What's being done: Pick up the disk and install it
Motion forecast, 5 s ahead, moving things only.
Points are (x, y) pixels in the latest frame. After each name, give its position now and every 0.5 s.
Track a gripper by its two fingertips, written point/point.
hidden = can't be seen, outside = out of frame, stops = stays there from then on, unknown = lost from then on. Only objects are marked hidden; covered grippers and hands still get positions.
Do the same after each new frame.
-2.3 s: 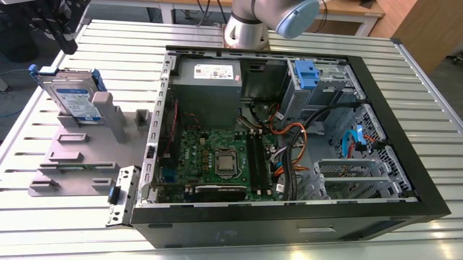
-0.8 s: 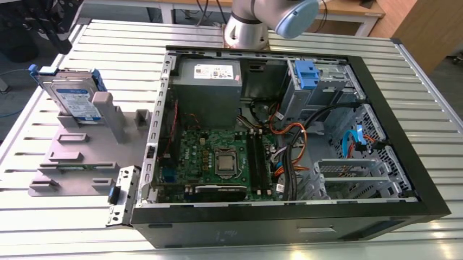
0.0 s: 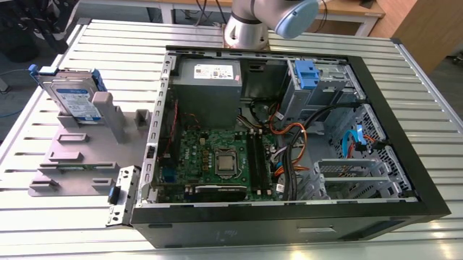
gripper: (66, 54)/(66, 54) (63, 54)/(63, 54) (60, 54)/(60, 54) (60, 54)/(60, 54) (59, 54)/(59, 54) (59, 54)/(59, 54) (59, 54)/(59, 54) (58, 55)/(58, 55) (57, 58)/(56, 58) (57, 62)/(57, 62) (59, 65)/(59, 65)

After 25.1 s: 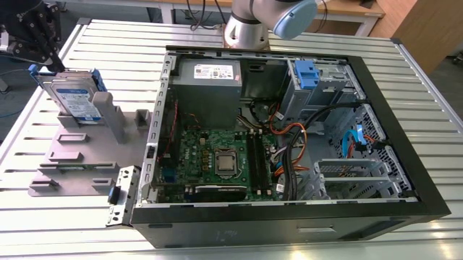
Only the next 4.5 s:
gripper: (61, 73)/(61, 73) (63, 73)/(62, 74) (63, 73)/(63, 73) (64, 73)/(64, 73) (65, 74)/(65, 74) (65, 73)/(65, 73) (66, 73)/(65, 73) (68, 70)/(63, 76) (70, 66)/(61, 79) (71, 63)/(59, 81)

